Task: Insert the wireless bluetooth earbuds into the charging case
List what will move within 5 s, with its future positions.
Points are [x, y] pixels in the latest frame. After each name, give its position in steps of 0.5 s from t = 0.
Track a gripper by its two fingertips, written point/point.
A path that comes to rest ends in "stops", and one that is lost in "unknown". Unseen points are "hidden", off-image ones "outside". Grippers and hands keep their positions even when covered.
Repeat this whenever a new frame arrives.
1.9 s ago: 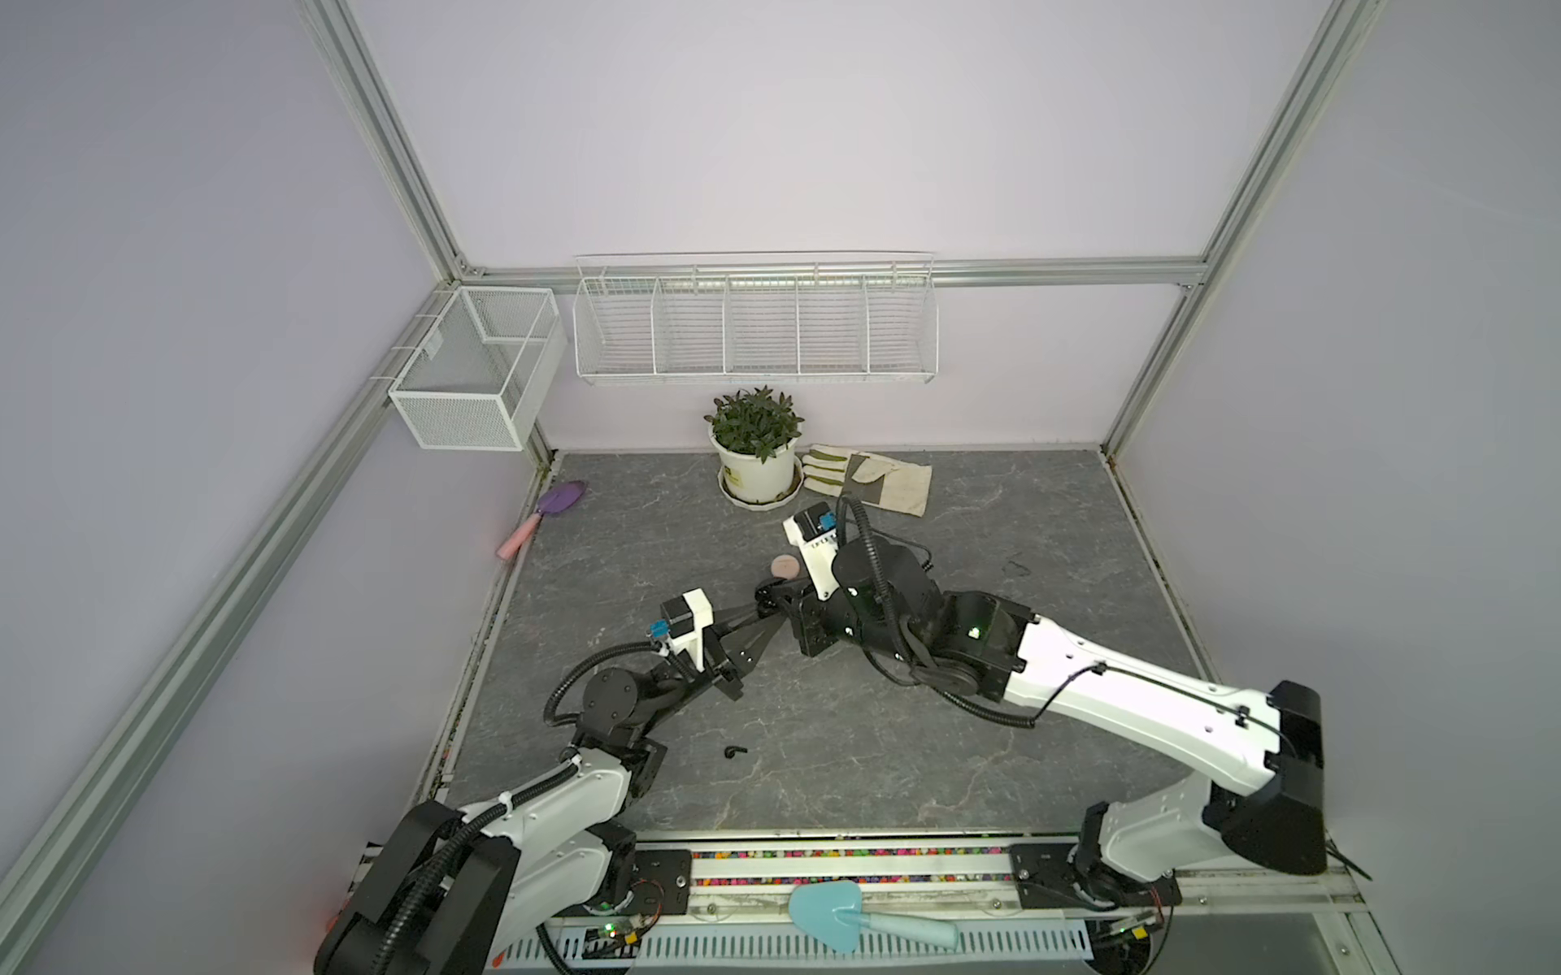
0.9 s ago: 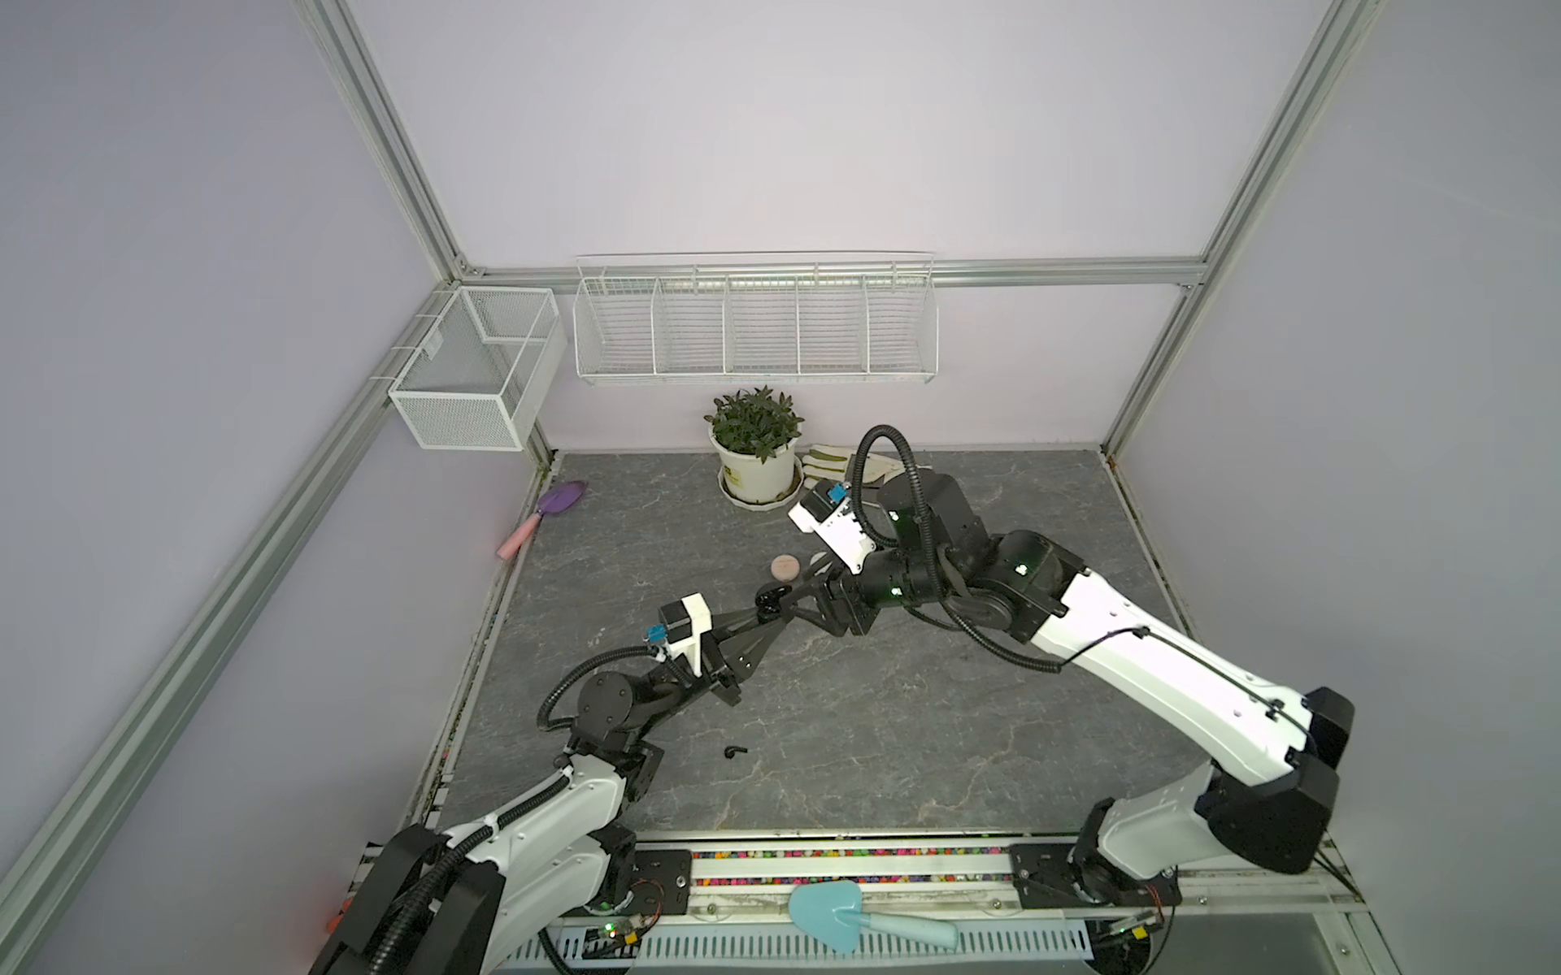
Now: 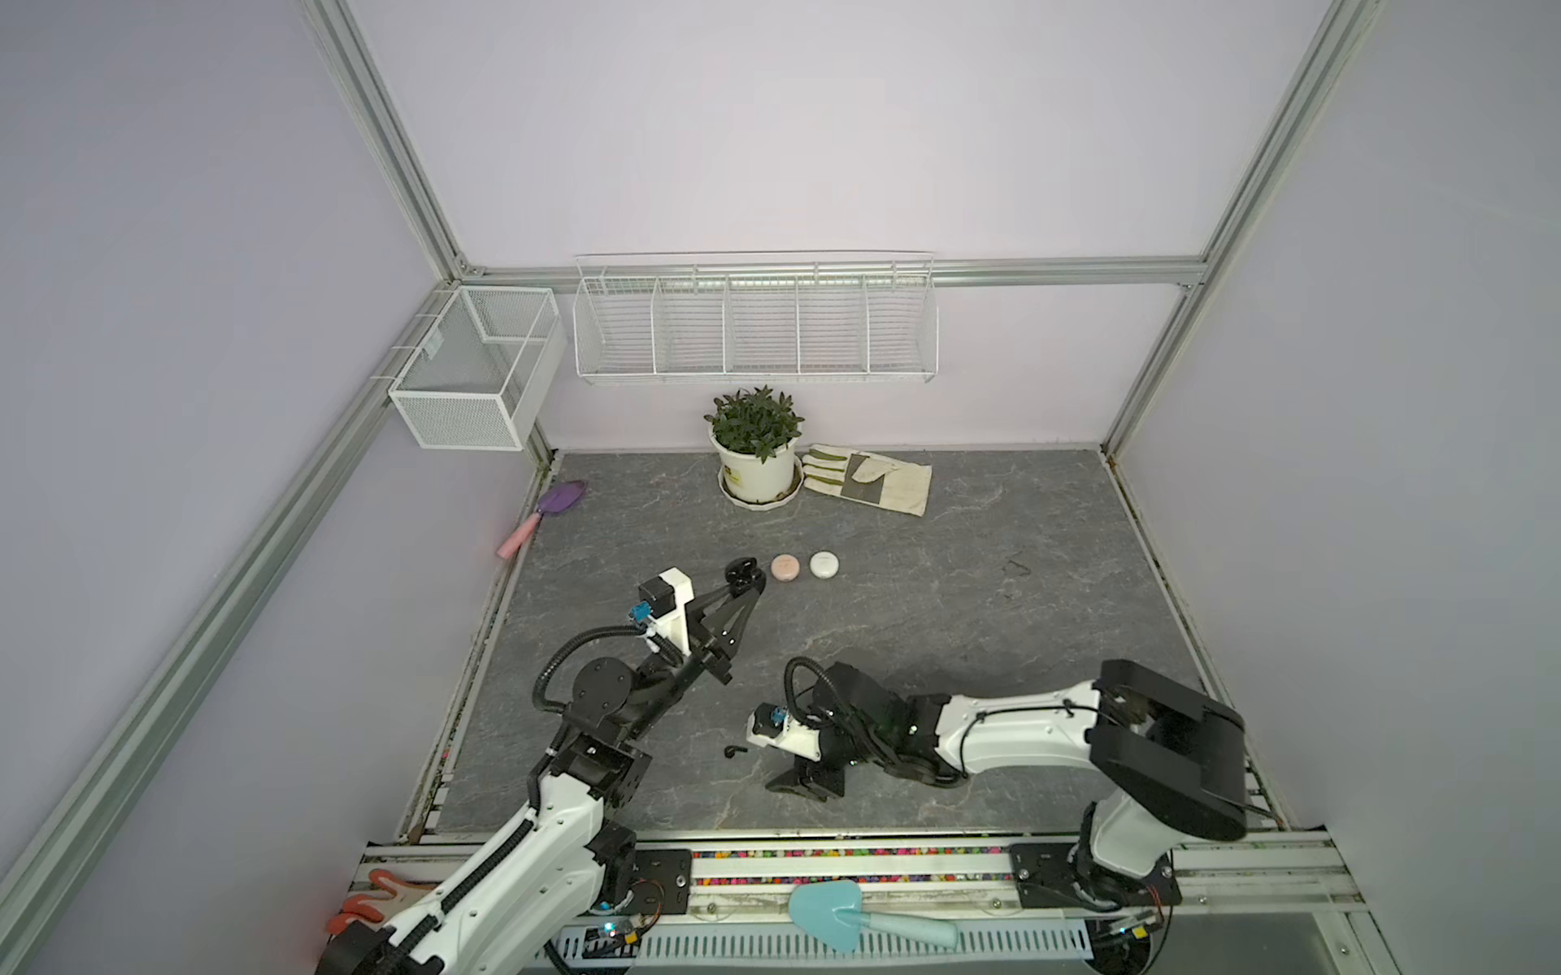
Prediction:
right gripper: [766, 787]/[778, 758] [729, 775]/[741, 750] [724, 771]/[732, 748] [722, 760]/[729, 748] [723, 755]/[728, 748] [738, 742]/[743, 735] [795, 724]/[801, 718] [830, 720]/[837, 718] [832, 724]/[839, 721] [838, 710]/[845, 707] [833, 707]/[844, 704]

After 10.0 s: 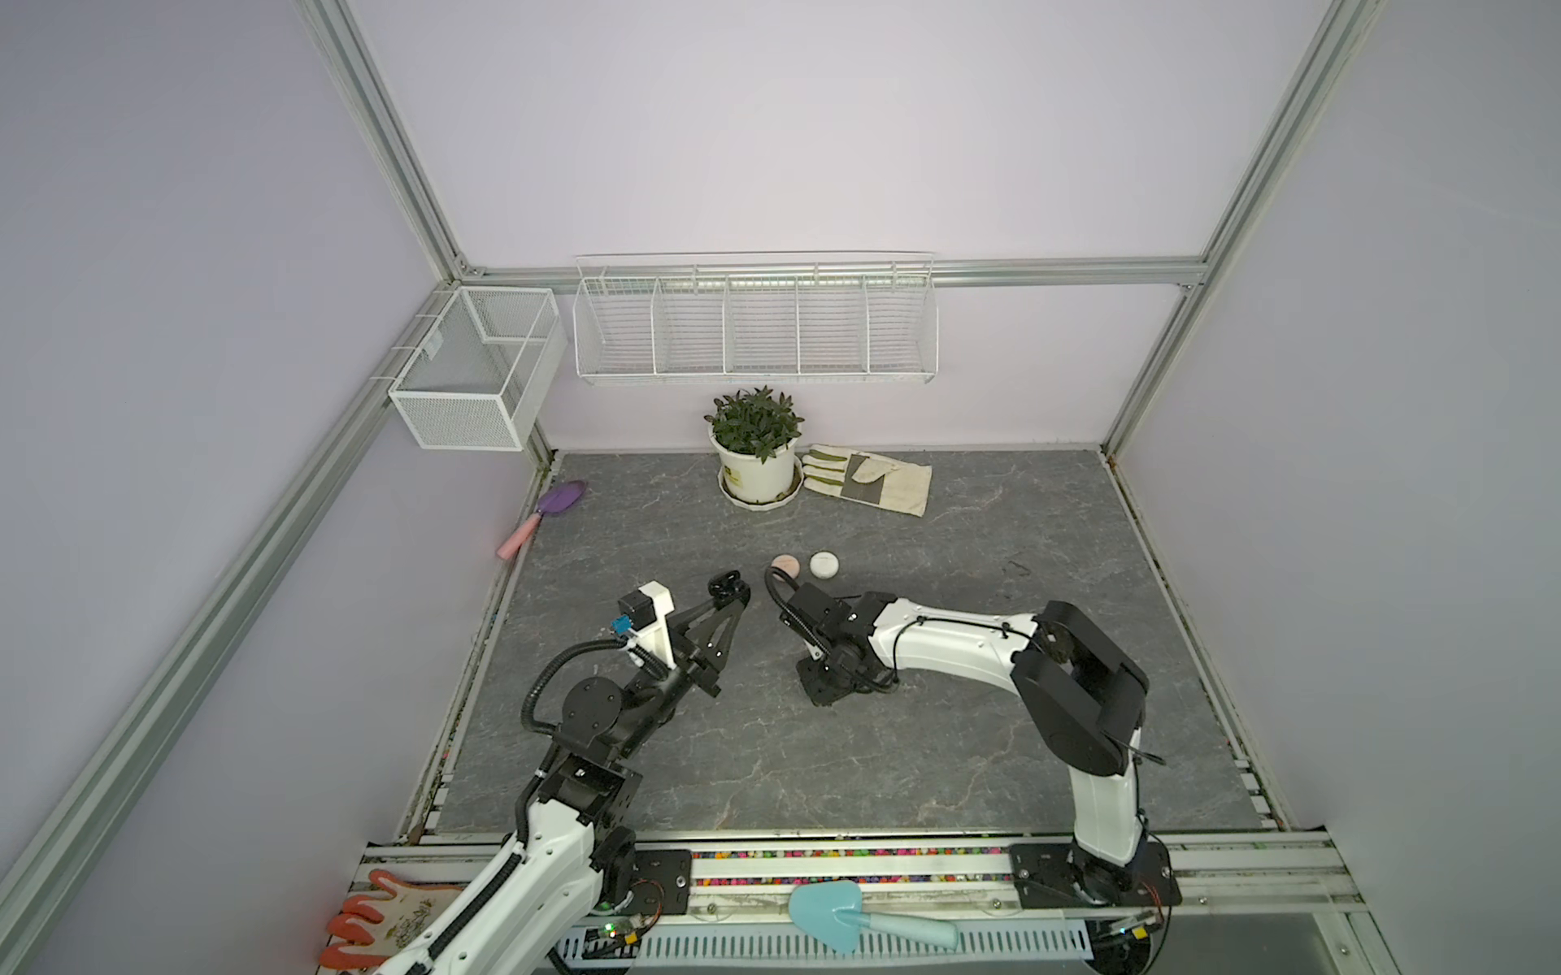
black round charging case: [727, 587] [724, 587] [724, 587] [724, 587] [725, 587] [728, 587] [730, 587] [741, 578] [759, 562] [778, 556] [776, 556]
left gripper: [717, 597]/[744, 600] [715, 597]/[741, 600] [715, 597]/[741, 600] [715, 597]/[741, 600] [715, 597]/[742, 600] [718, 597]/[744, 600] [721, 597]/[745, 600] [731, 588]/[756, 591] [749, 572]/[773, 577] [766, 563]/[790, 573] [763, 563]/[788, 573]
right gripper: [817, 704]/[827, 702] [820, 712]/[829, 709] [820, 712]/[829, 709] [814, 711]/[824, 709] [812, 708]/[822, 706] [814, 700]/[823, 697] [816, 691]/[824, 689] [827, 652]/[834, 648] [837, 587]/[842, 580] [792, 539]/[797, 531] [773, 553]/[778, 546]

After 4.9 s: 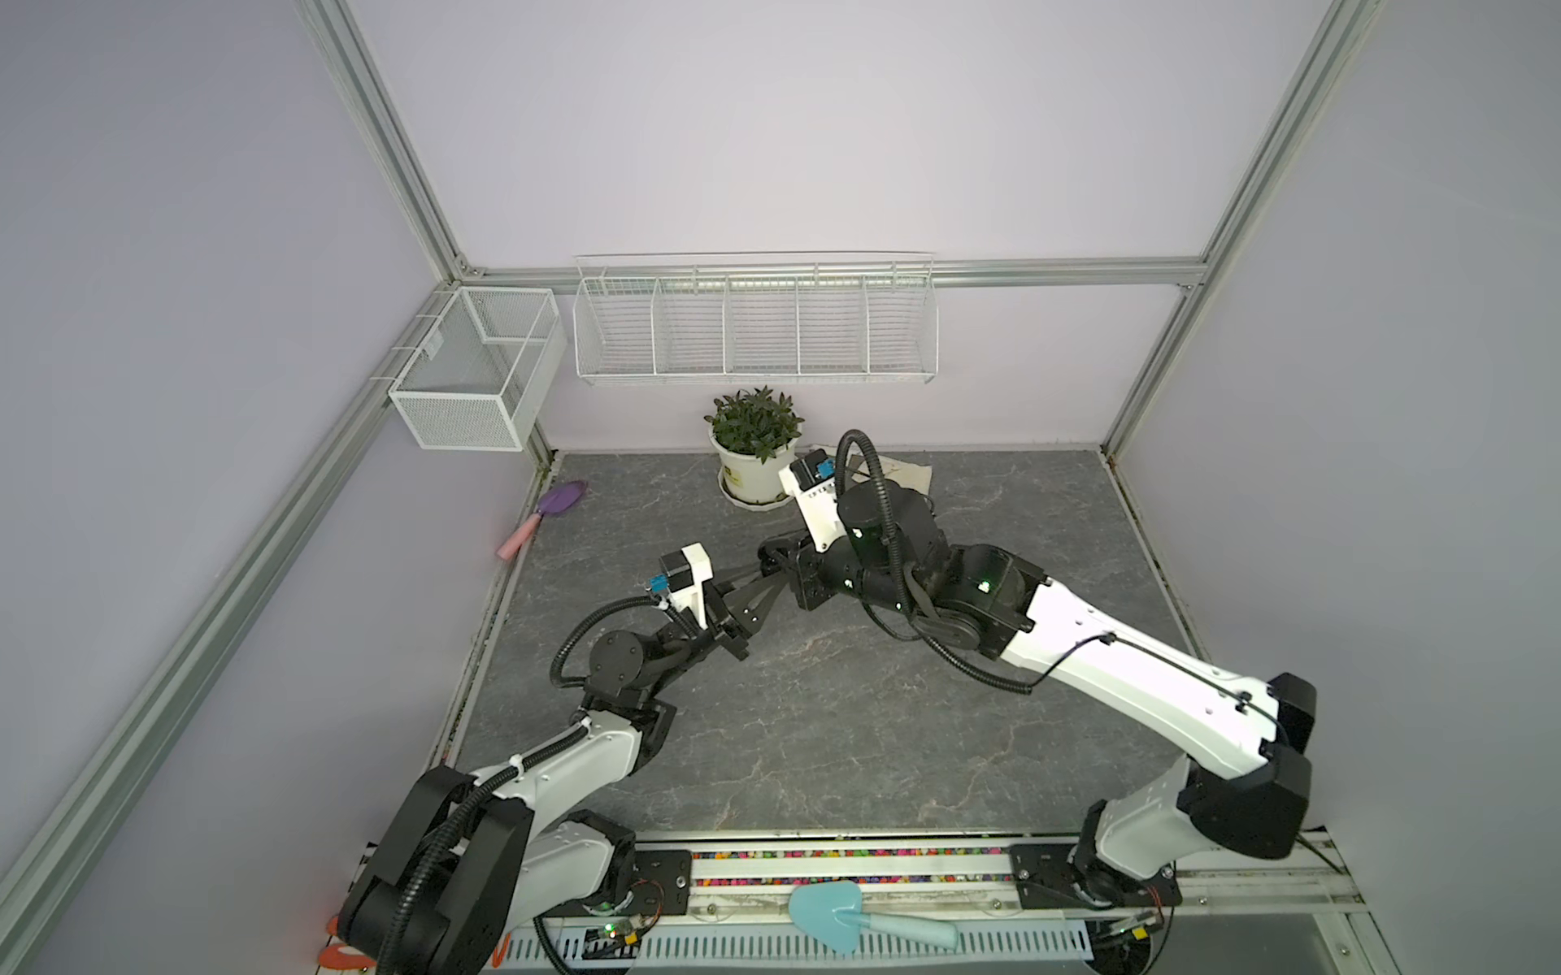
black round charging case: [776, 556] [776, 556] [773, 558] [771, 558] [771, 558] [767, 560] [765, 564] [774, 570] [790, 585] [799, 594] [802, 597]
left gripper: [763, 563]/[788, 573] [763, 563]/[788, 573] [761, 565]/[785, 575] [758, 565]/[783, 575] [758, 565]/[783, 575] [757, 568]/[779, 577] [753, 572]/[776, 581] [764, 578]/[788, 587] [783, 590]/[807, 600] [794, 597]/[819, 608] [795, 597]/[820, 609]
right gripper: [773, 553]/[778, 546] [773, 553]/[778, 546] [771, 558]/[776, 551] [768, 558]/[773, 551] [768, 558]/[773, 551] [762, 560]/[769, 551] [761, 566]/[768, 555] [784, 580]/[789, 564] [804, 589]/[808, 575] [803, 598]/[804, 583] [798, 602]/[799, 583]

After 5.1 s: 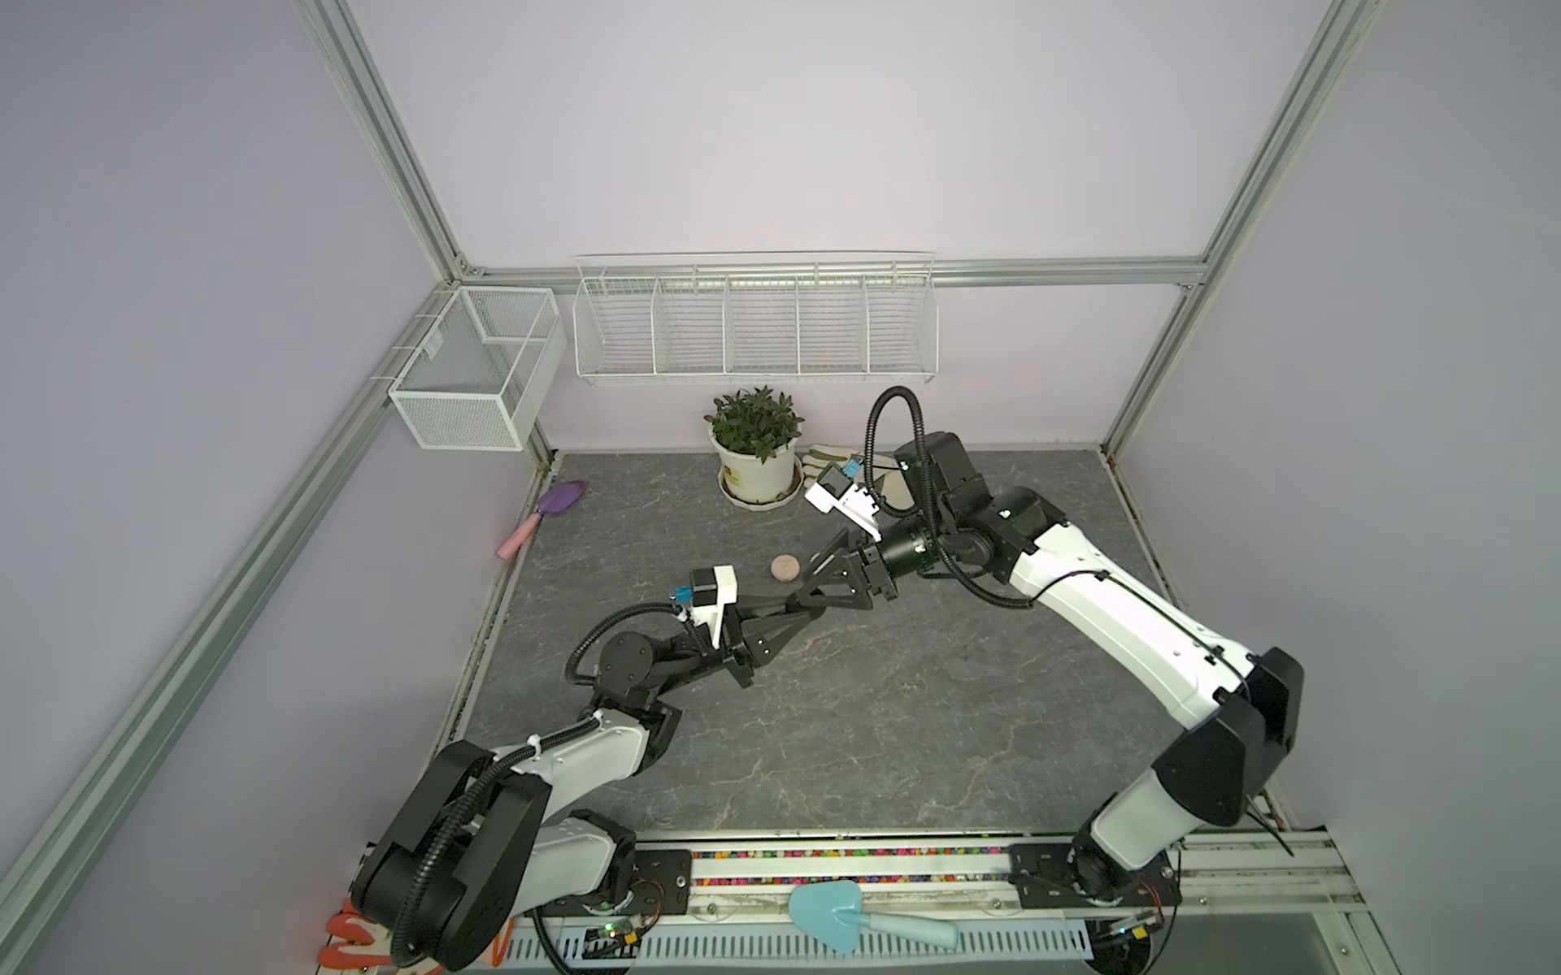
black round charging case: [803, 597] [805, 600] [812, 600] [812, 600] [811, 598] [793, 583] [739, 548] [749, 568] stops
left gripper: [795, 597]/[820, 609] [798, 595]/[822, 609] [803, 597]/[824, 609] [803, 597]/[824, 609] [802, 596]/[823, 608] [784, 579]/[801, 595] [732, 540]/[741, 561] [739, 559]/[743, 583] [712, 574]/[716, 600] [686, 589]/[689, 617] [670, 587]/[674, 617]
right gripper: [798, 602]/[800, 583] [807, 600]/[812, 573] [837, 626]/[829, 590] [826, 619]/[821, 593] [819, 617]/[813, 595] [825, 615]/[812, 590] [857, 595]/[833, 570] [873, 589]/[852, 564] [932, 609]/[919, 580] [991, 628]/[986, 596] [1015, 629]/[1013, 595]

